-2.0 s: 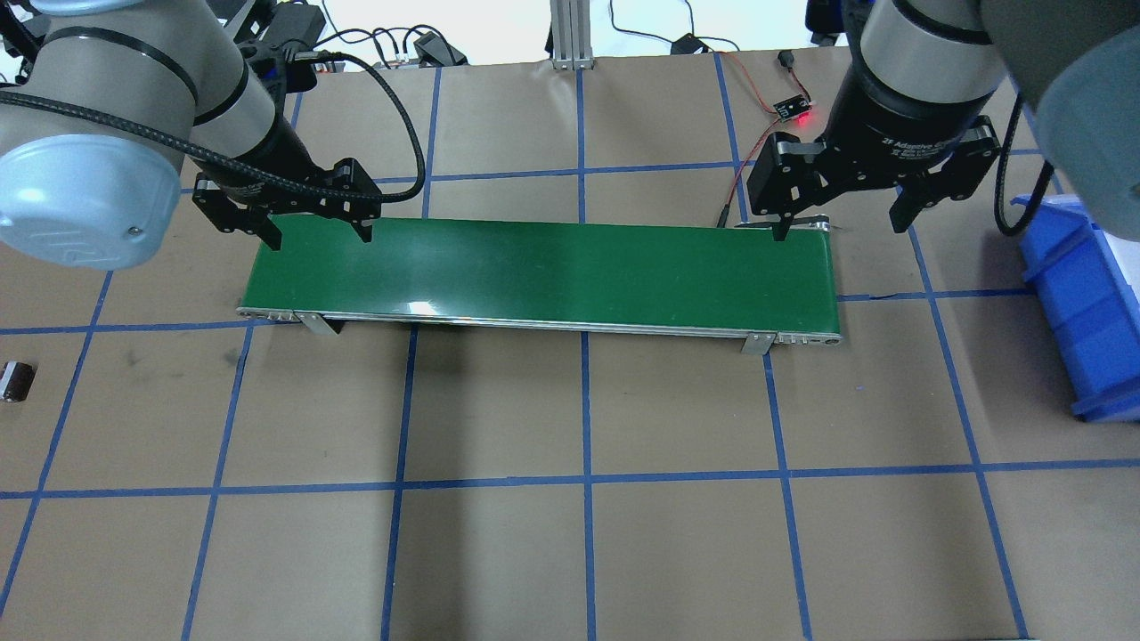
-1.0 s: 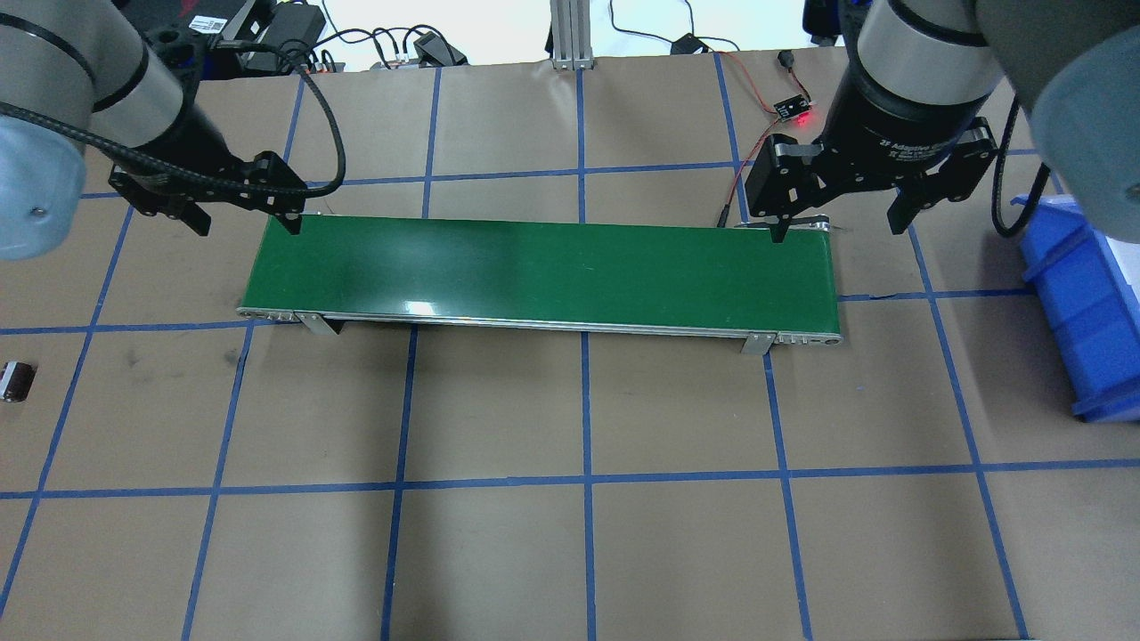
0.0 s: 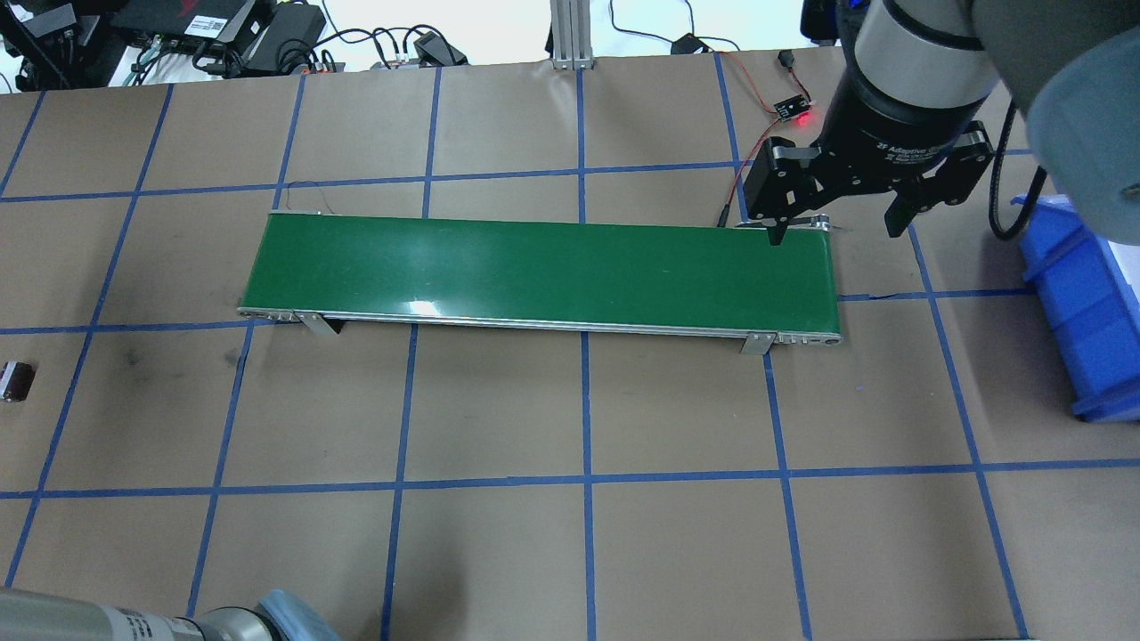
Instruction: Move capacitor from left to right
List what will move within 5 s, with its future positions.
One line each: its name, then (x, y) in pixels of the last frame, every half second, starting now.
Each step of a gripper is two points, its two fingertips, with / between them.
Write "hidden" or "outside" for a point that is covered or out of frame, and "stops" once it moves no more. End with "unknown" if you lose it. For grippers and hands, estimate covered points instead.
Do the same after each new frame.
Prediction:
small dark cylindrical capacitor: (16, 381) (16, 381) (16, 381) (16, 381) (16, 381) hidden hidden hidden hidden hidden (276, 248)
robot's left gripper: outside outside outside/(13, 369) outside/(31, 378) outside/(33, 384) outside/(1, 390) outside (114, 209)/(139, 213) (220, 209)/(243, 211) (248, 238)/(271, 237) (262, 252)/(284, 250)

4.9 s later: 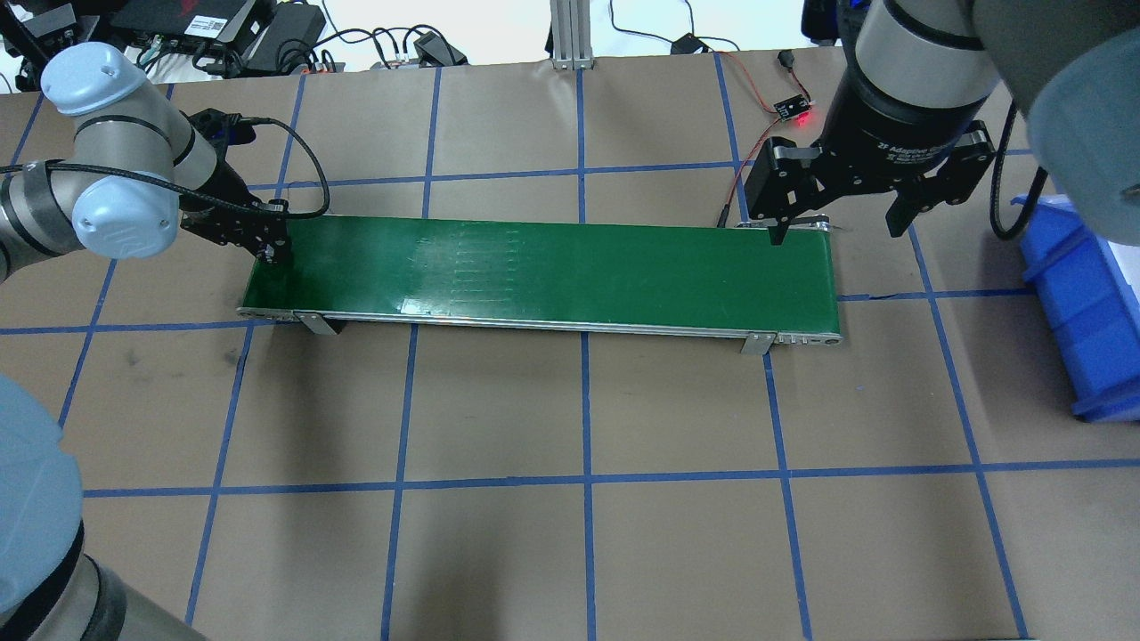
small dark cylindrical capacitor: (273, 249) (294, 242) (322, 243) (349, 244) (381, 246) (410, 247) (439, 247) (467, 248) (494, 249) (522, 249) (557, 251)
robot's left gripper: (260, 251)/(282, 250) (265, 241)/(312, 237) (221, 205)/(298, 199) (229, 208)/(315, 202) (256, 211)/(340, 205) (258, 214)/(342, 208) stops
robot's right gripper: (777, 235)/(885, 229) (777, 235)/(885, 229) (775, 236)/(883, 229) (774, 236)/(882, 229) (775, 236)/(883, 229) (774, 233)/(881, 226) (756, 233)/(854, 227) (727, 240)/(808, 236) (708, 247)/(779, 247) (720, 241)/(785, 243) (707, 255)/(771, 252)

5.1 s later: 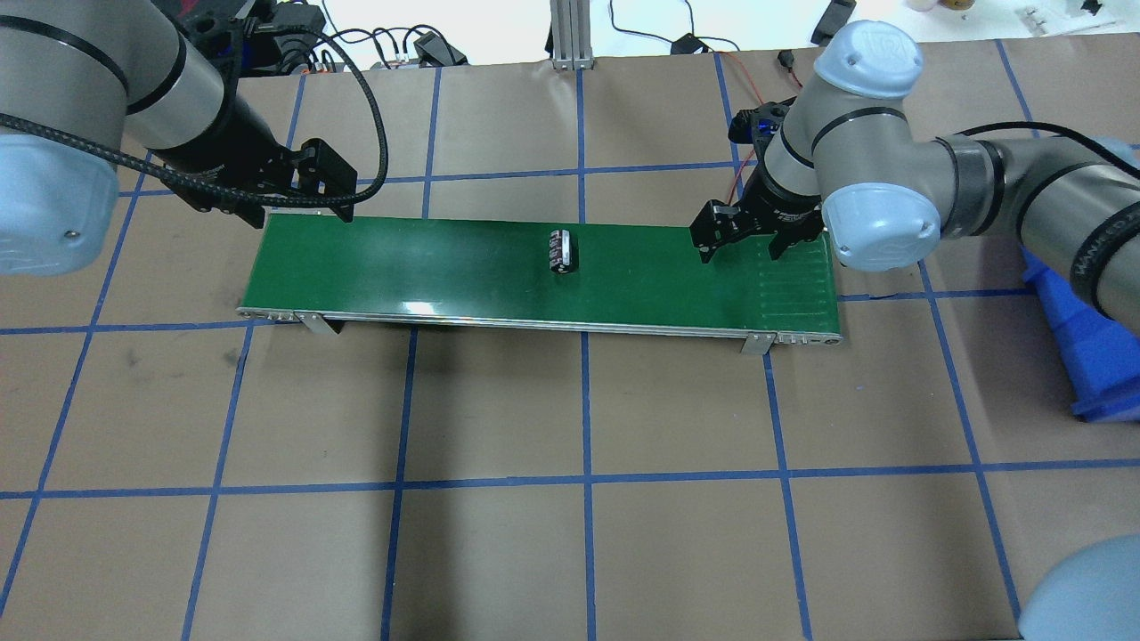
small dark cylindrical capacitor: (561, 251) (594, 251) (621, 253) (656, 256) (688, 259) (704, 262) hidden hidden hidden (1136, 251) hidden
robot's right gripper: (706, 256)/(770, 253) (703, 257)/(767, 254) (693, 254)/(755, 257) (678, 253)/(740, 260) (671, 260)/(727, 264) (706, 271)/(729, 270) (808, 219)/(835, 217) (1043, 204)/(1071, 197) outside outside (1119, 232)/outside

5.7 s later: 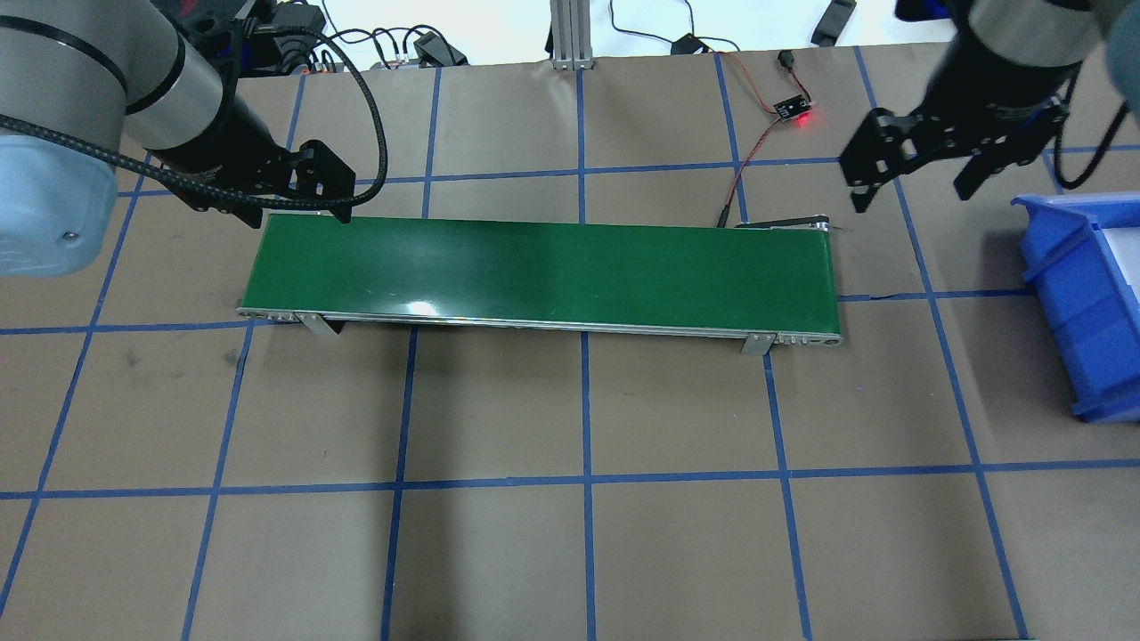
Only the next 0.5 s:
robot's left gripper: (264, 219)/(346, 214) (244, 238)/(328, 231)
robot's right gripper: (868, 203)/(964, 192) (743, 222)/(840, 213)

